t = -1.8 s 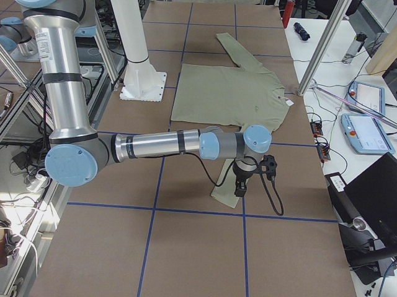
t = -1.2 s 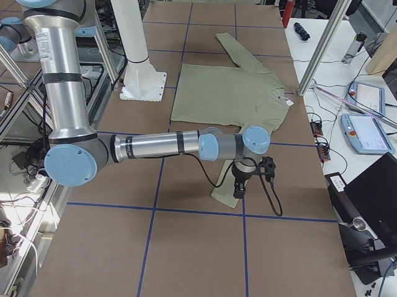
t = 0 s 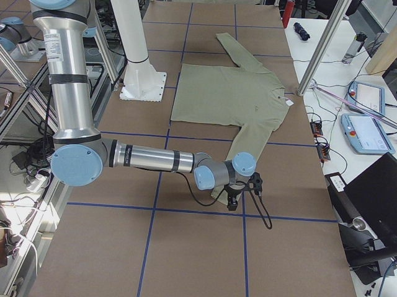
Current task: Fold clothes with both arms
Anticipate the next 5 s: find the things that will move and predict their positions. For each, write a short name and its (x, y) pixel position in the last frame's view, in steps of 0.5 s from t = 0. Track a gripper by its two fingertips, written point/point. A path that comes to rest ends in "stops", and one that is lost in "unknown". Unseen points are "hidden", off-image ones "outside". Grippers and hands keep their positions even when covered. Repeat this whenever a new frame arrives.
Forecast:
robot's right gripper: (228, 188)/(229, 207) (232, 192)/(232, 209) (231, 197)/(231, 211) (230, 202)/(229, 209) (233, 197)/(233, 199) (232, 196)/(232, 196) (236, 198)/(236, 201) (236, 200)/(235, 208) (234, 201)/(233, 210) (234, 203)/(233, 210) (234, 202)/(234, 203)

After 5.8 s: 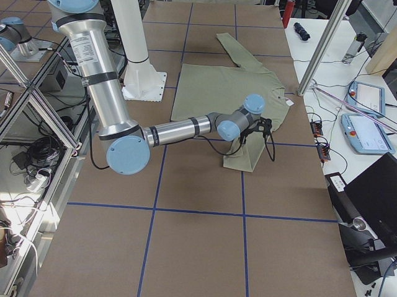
olive green long-sleeved shirt: (233, 100) (232, 95) (231, 92) stops
robot's left gripper: outside outside outside outside (236, 5)/(233, 7) (231, 20)/(229, 23) (229, 28)/(228, 31) (227, 32)/(226, 35) (226, 33)/(225, 36) (227, 35)/(227, 35) (232, 33)/(232, 33)
robot's right gripper: (242, 147)/(241, 148) (246, 89)/(245, 89) (241, 57)/(241, 58) (237, 54)/(236, 56) (238, 43)/(234, 54) (243, 57)/(238, 68) (243, 63)/(237, 74) (245, 68)/(238, 81) (245, 71)/(238, 84) (245, 71)/(238, 84) (245, 77)/(238, 89)

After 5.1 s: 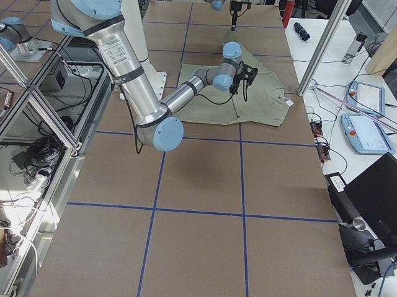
robot's left gripper: (233, 32)/(233, 32) (239, 48)/(239, 48) (240, 82)/(240, 82) (237, 103)/(237, 103) (233, 96)/(238, 97) (228, 72)/(231, 73) (223, 58)/(224, 59) stops
robot's right gripper: (244, 79)/(237, 92) (244, 100)/(238, 115) (243, 115)/(238, 131) (242, 119)/(237, 135) (240, 119)/(235, 134) (225, 107)/(219, 121) (195, 103)/(187, 113) (181, 109)/(173, 118) (177, 113)/(169, 122) (176, 115)/(169, 123) (176, 116)/(170, 122)

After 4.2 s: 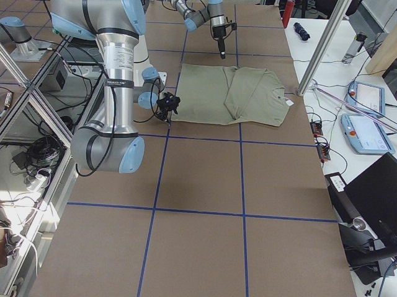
olive green long-sleeved shirt: (230, 95) (230, 95) (230, 95) (230, 95) (230, 95) (230, 95) (230, 95) (230, 95) (226, 94) stops
robot's left gripper: (223, 58)/(224, 60) (223, 58)/(224, 60) (223, 58)/(224, 60) (223, 58)/(224, 59) (209, 57)/(212, 59) (190, 60)/(192, 64) (185, 62)/(186, 66) (184, 64)/(185, 67) (182, 64)/(182, 65) (176, 56)/(176, 56) (179, 48)/(179, 48)
robot's right gripper: (177, 114)/(169, 122) (176, 115)/(169, 123) (175, 118)/(171, 122) (173, 118)/(173, 119) (173, 115)/(173, 115) (173, 115)/(173, 115) (173, 115)/(173, 115) (173, 115)/(172, 115) (173, 114)/(172, 114) (166, 108)/(165, 109) (171, 100)/(171, 101)

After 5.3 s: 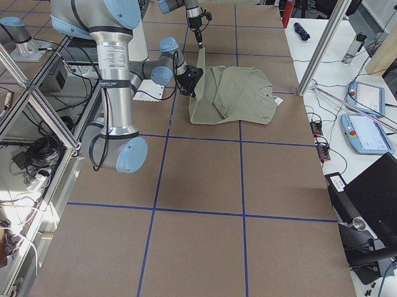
olive green long-sleeved shirt: (233, 95) (238, 95) (242, 95) stops
robot's left gripper: (197, 49)/(197, 49) (224, 49)/(224, 49) (242, 49)/(242, 49) (252, 55)/(253, 55) (260, 56)/(260, 57) (261, 58)/(261, 58) stops
robot's right gripper: (188, 98)/(188, 98) (221, 98)/(221, 98) (243, 103)/(243, 104) (258, 110)/(257, 111) (264, 114)/(264, 114) (266, 117)/(266, 117) (268, 113)/(266, 117) (248, 108)/(244, 116) (230, 112)/(223, 120) (226, 117)/(219, 124) (222, 120)/(220, 122)

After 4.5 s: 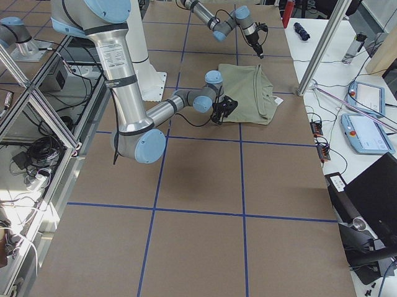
olive green long-sleeved shirt: (246, 95) (243, 95) (241, 96) (229, 100) (208, 106) (189, 111) (189, 111) (190, 111) (195, 108) (206, 103) (219, 98)
robot's left gripper: (260, 57)/(263, 59) (260, 57)/(263, 58) (257, 57)/(259, 58) (236, 60)/(239, 60) (217, 69)/(221, 69) (205, 75)/(209, 77) (204, 77)/(208, 79) (206, 79)/(209, 80) (211, 78)/(211, 78) (239, 67)/(239, 67) (263, 69)/(263, 70)
robot's right gripper: (226, 117)/(219, 124) (222, 120)/(220, 122) (212, 114)/(212, 114) (176, 113)/(175, 113) (145, 105)/(145, 105) (150, 98)/(141, 105) (172, 101)/(160, 110) (177, 106)/(165, 115) (179, 106)/(166, 115) (181, 103)/(168, 112) (185, 98)/(173, 107)

